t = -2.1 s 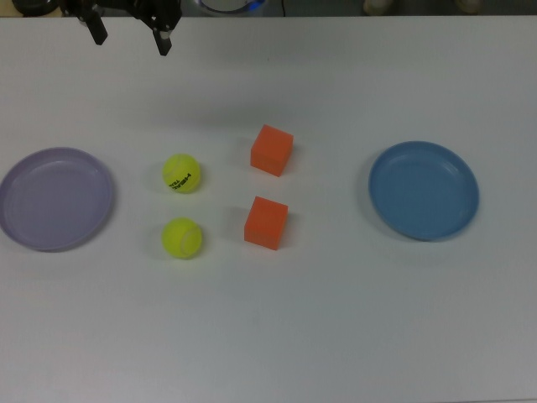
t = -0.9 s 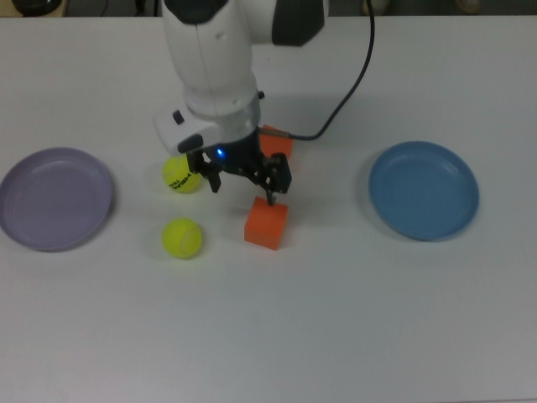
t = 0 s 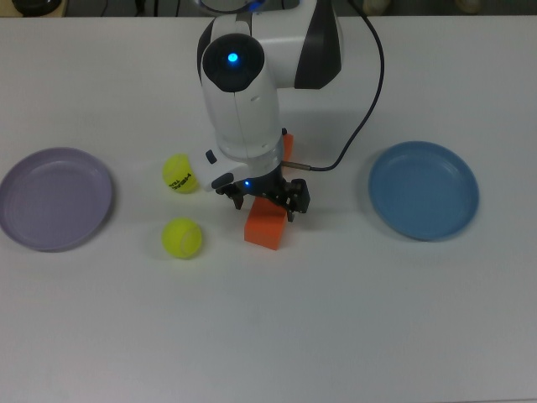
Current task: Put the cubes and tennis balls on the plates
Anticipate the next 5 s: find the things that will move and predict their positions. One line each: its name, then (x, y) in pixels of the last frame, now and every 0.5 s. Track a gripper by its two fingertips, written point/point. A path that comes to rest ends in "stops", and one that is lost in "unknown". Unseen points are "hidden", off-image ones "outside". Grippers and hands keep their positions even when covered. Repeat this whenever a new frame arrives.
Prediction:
orange cube: (266, 223) (264, 224) (307, 215) (409, 170) (425, 173) (418, 177) stops
orange cube: (272, 150) (272, 150) hidden (272, 150) (272, 150) (272, 150) (272, 150) (272, 150) (272, 150) (272, 150) (305, 149)
gripper: (244, 208)/(291, 219) (246, 215)/(287, 225) (292, 211)/(324, 215) (392, 168)/(426, 168) (411, 170)/(444, 170) (409, 164)/(460, 165) (336, 132)/(389, 143) (265, 132)/(309, 152) (255, 137)/(297, 157) (257, 148)/(294, 165) (292, 147)/(323, 157)

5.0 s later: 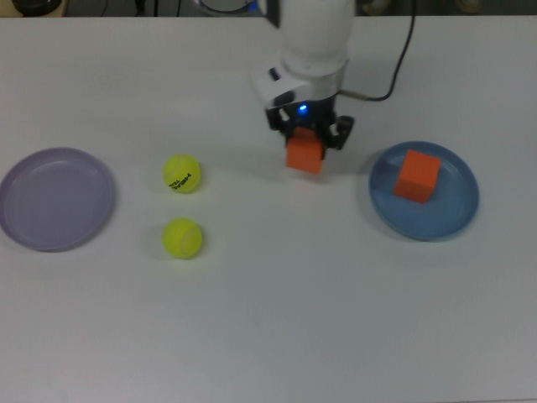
orange cube: (305, 149) (385, 138) (417, 160) (429, 159) stops
yellow tennis ball with black lettering: (181, 173) (181, 173) (181, 173) (181, 173) (181, 173) (181, 173) (181, 173) (181, 173) (179, 174) (121, 167) (75, 174)
gripper: (292, 147)/(323, 157) (368, 137)/(403, 143) (401, 161)/(436, 166) (409, 154)/(456, 159) (367, 118)/(425, 127) (222, 124)/(275, 138) (162, 126)/(210, 138) (164, 157)/(209, 170) (164, 171)/(197, 180) (109, 165)/(141, 175) (64, 169)/(93, 182)

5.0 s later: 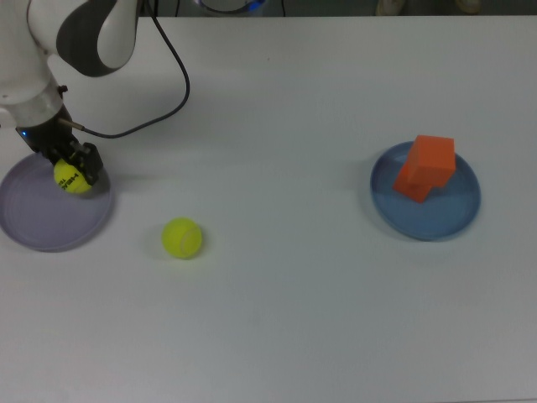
yellow tennis ball with black lettering: (75, 174) (86, 182) (87, 181) (87, 181) (87, 181) hidden (87, 181) stops
yellow tennis ball: (182, 238) (182, 238) (182, 238) (182, 238) (179, 239) (131, 233) (67, 218) (55, 217) (61, 223) stops
gripper: (64, 169)/(93, 182) (51, 170)/(94, 185) (140, 195)/(188, 205) (157, 214)/(202, 225) (159, 227)/(203, 239) (144, 235)/(176, 245) (37, 205)/(64, 221) (41, 194)/(75, 213) (68, 133)/(115, 147) (134, 71)/(192, 80) (145, 60)/(204, 70)

